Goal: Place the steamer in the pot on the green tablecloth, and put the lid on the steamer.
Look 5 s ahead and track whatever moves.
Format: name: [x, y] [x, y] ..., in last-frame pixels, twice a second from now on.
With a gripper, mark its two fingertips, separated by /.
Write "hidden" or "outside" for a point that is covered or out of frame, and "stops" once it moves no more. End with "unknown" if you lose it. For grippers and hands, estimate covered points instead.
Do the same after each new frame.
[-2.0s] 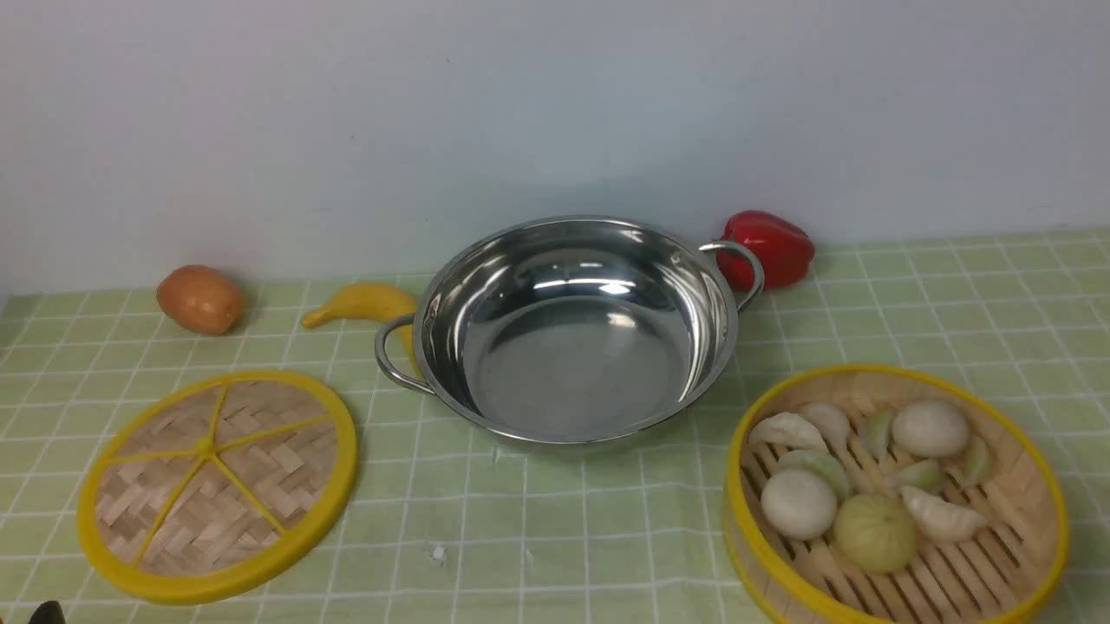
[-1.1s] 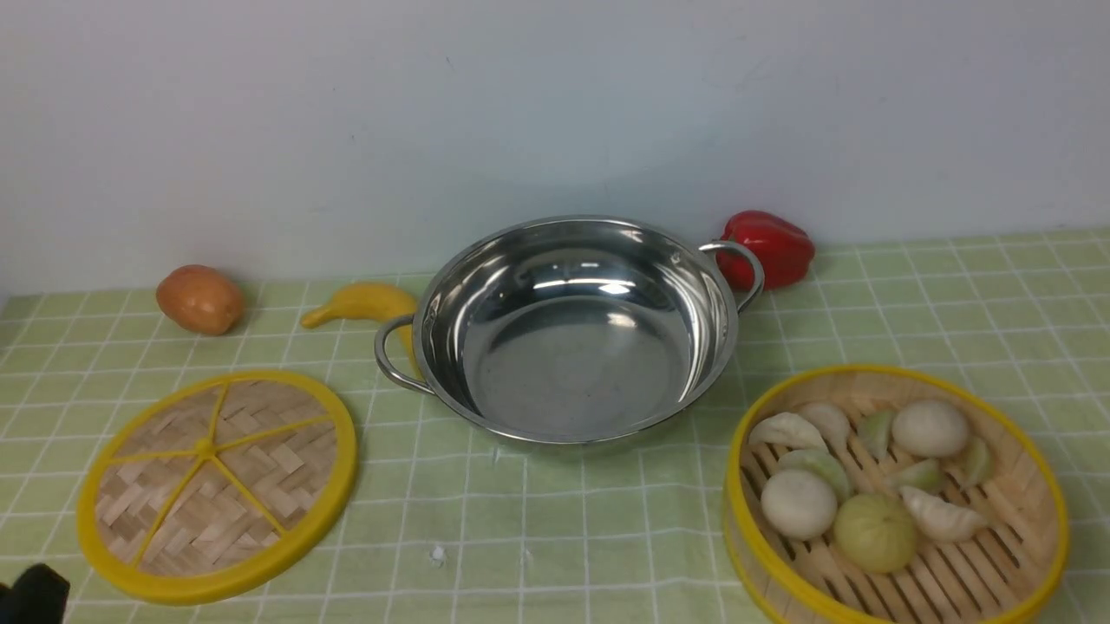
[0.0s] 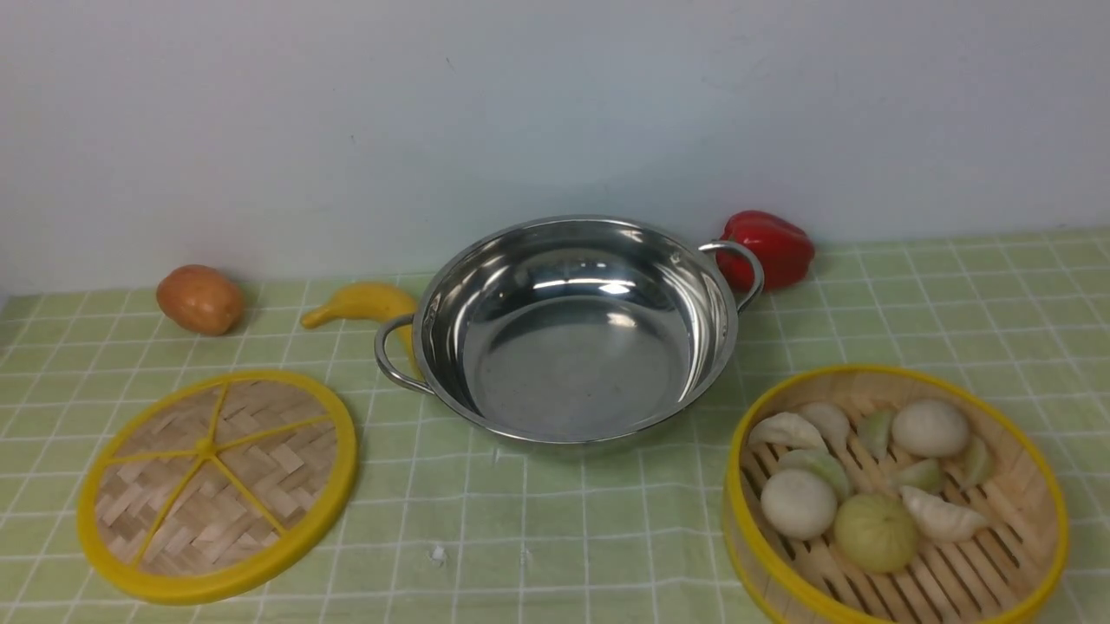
bamboo steamer with dumplings: [895, 504] [895, 504] [895, 504] [900, 503] [864, 356] [695, 246] [581, 296] [569, 322] [565, 331] stops
robot's left gripper: outside [53, 601]/[105, 590] [75, 606]/[125, 596] [76, 606]/[126, 596] [78, 602]/[128, 592] [80, 602]/[129, 592] [80, 602]/[130, 592] [83, 586]/[130, 577] [52, 463]/[103, 456] [115, 437]/[166, 433] [174, 429]/[217, 429]
robot's right gripper: outside outside [1050, 459]/[1089, 463] [1030, 511]/[1048, 513] [1098, 413]/outside [801, 201]/[811, 200] [675, 260]/[684, 259] [670, 300]/[678, 299] [644, 293]/[681, 288] [701, 128]/[767, 118] [1070, 110]/outside

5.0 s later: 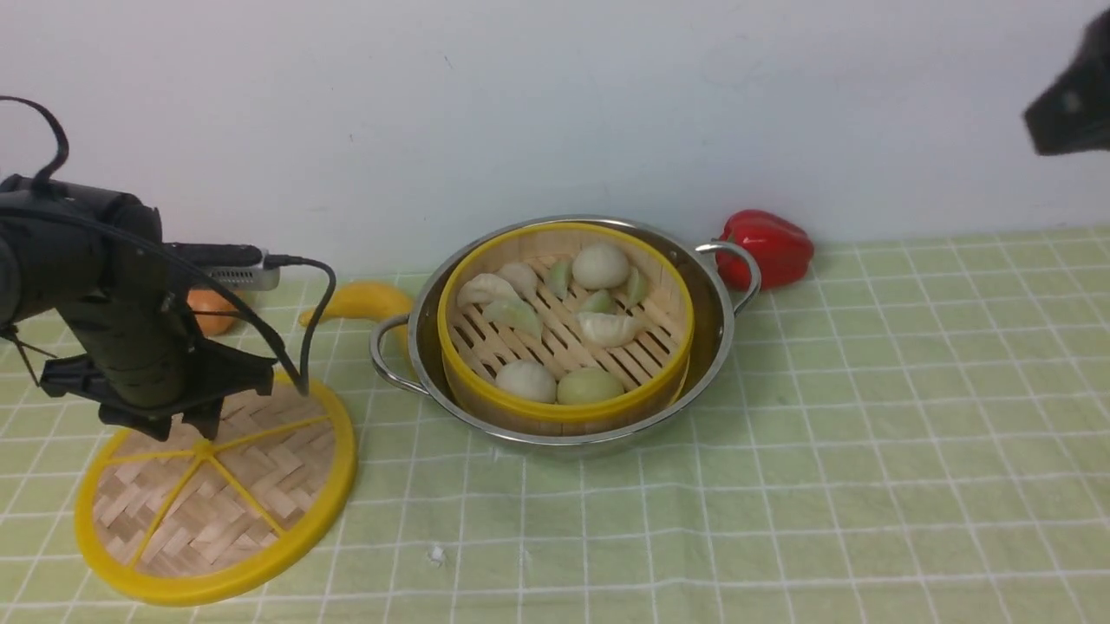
yellow-rimmed woven lid: [217, 485] [218, 485] [338, 410] [488, 316] [573, 266] [562, 281] [552, 296] [563, 309] [581, 284] [569, 314] [565, 315]
robot's left gripper: [174, 429]/[217, 429] [206, 457]/[229, 456] [120, 304]/[142, 304] [528, 190]/[546, 193] [554, 214]/[571, 218] [519, 233]/[537, 238] [543, 264]/[559, 269] [560, 280]/[575, 285] [576, 252]/[592, 258] [568, 272]/[584, 278] [563, 273]/[579, 278]
robot's right gripper: [1070, 110]/outside outside outside outside outside outside outside stops

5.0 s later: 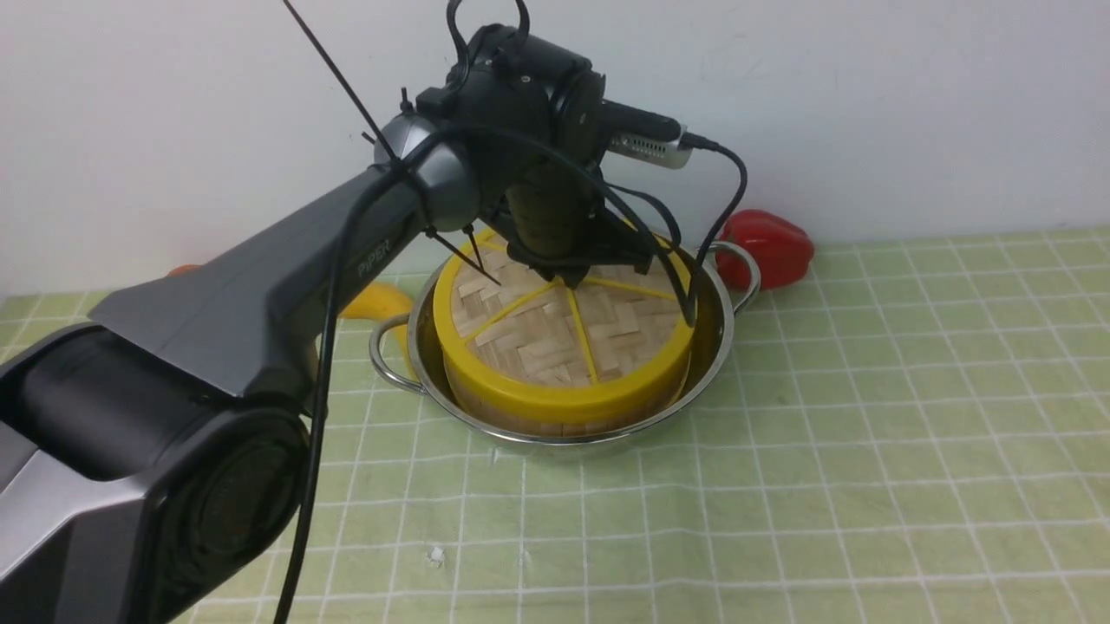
robot's left gripper: [563, 273]/[579, 278] [561, 274]/[577, 279] [543, 265]/[590, 281] [467, 109]/[511, 123] [395, 85]/[395, 85] [216, 384]/[218, 385] [152, 439]/[161, 443] [43, 559]/[62, 562] outside/[27, 603] stops

